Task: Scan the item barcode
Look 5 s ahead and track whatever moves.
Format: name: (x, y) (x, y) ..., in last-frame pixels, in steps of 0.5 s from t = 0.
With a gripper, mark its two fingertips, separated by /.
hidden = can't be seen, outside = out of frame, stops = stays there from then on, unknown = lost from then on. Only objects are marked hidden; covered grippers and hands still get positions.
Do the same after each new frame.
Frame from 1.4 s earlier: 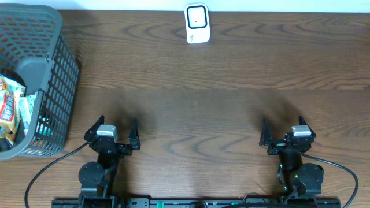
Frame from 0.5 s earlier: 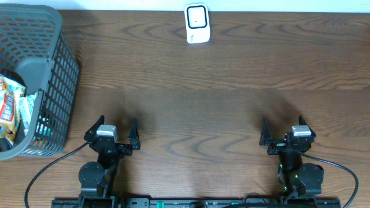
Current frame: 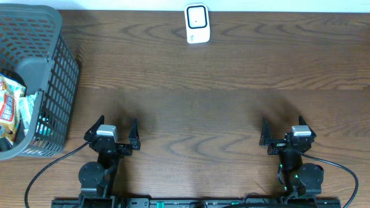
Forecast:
robot's left gripper: (104, 117)/(133, 118) (104, 117)/(133, 118) (104, 117)/(133, 118) (86, 108)/(122, 112) (60, 110)/(103, 114) (81, 28)/(124, 39) outside outside (3, 93)/(30, 75) (15, 108)/(42, 93) (22, 124)/(47, 108)

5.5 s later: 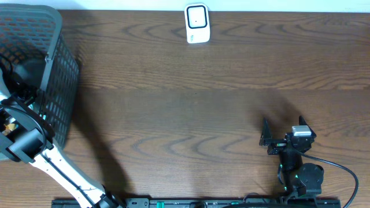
light teal wipes packet: (30, 111) (30, 111) (31, 104) (36, 102) (38, 103) (39, 105) (39, 105) (31, 82) (28, 36) (66, 18) (160, 47)
robot's left gripper: (21, 124)/(42, 107) (34, 122)/(43, 113) (27, 104)/(36, 94) (0, 91)/(17, 70) (28, 115)/(47, 93) (39, 114)/(55, 98) (44, 106)/(47, 103) (24, 85)/(27, 81) outside (69, 1)/outside (175, 36)/(179, 34)

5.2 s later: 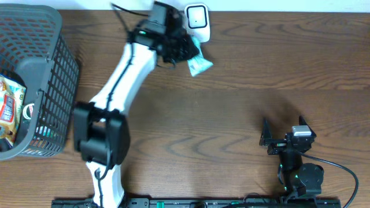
light teal wipes packet: (198, 59) (206, 73) (209, 78) stops
small teal tissue pack: (43, 128) (43, 128) (43, 128) (43, 128) (43, 128) (43, 128) (43, 128) (43, 128) (43, 128) hidden (112, 14)
robot's left gripper: (192, 54)/(197, 52) (200, 71)/(216, 68) (134, 20)/(158, 11) outside/(12, 37) (10, 113)/(13, 81) (29, 130)/(31, 103) (42, 138)/(42, 113) (45, 130)/(44, 119) (41, 117)/(41, 115) outside (121, 11)/(123, 10)

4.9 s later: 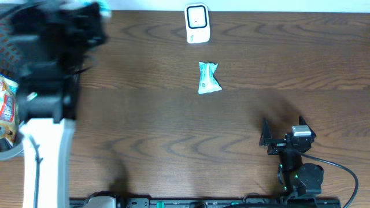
grey plastic basket: (35, 81) (35, 81) (35, 81) (35, 81) (35, 81) (35, 81) (35, 81) (35, 81) (35, 81) (21, 82) (17, 83)
small teal tissue pack: (102, 8) (152, 38) (180, 67) (183, 71) (183, 70) (186, 72) hidden (191, 72) stops
robot's left gripper: (93, 7)/(95, 6) (166, 40)/(168, 40) (177, 66)/(184, 65) (176, 68)/(191, 65) (166, 56)/(176, 54) (176, 65)/(186, 63) (193, 74)/(203, 73) (157, 45)/(180, 41) (73, 52)/(94, 37) (20, 83)/(32, 58) (13, 50)/(25, 32)

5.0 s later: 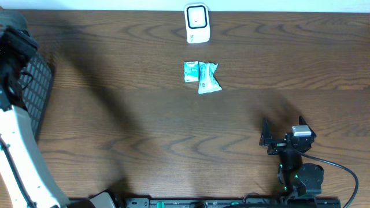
grey plastic basket: (17, 83) (17, 83) (18, 84) (20, 86) (21, 85) (22, 84) (30, 82) (40, 79) (46, 77) stops
dark box with white ring logo: hidden (5, 112) (7, 115) (11, 121) (15, 121) (18, 120) (30, 116) (43, 111) (51, 109) stops
robot's left gripper: (13, 50)/(25, 32) outside outside (11, 83)/(11, 82) outside (19, 68)/(19, 67) (40, 57)/(40, 56) (61, 47)/(61, 46) (76, 37)/(76, 36) (42, 82)/(43, 81) (49, 100)/(49, 99)

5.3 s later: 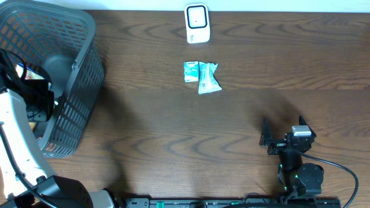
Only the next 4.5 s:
yellow snack bag: (25, 99) (26, 100) (28, 101) (31, 104) (34, 107) stops
dark box with white ring logo: (51, 109) (52, 109) (53, 110) (56, 111) stops
robot's left gripper: (52, 107)/(52, 106) (46, 108)/(46, 107) (49, 115)/(49, 114) (60, 107)/(60, 105) (30, 99)/(40, 70) (5, 111)/(16, 83) (29, 106)/(47, 86) (39, 113)/(54, 91) (43, 134)/(46, 109) (48, 151)/(47, 126)

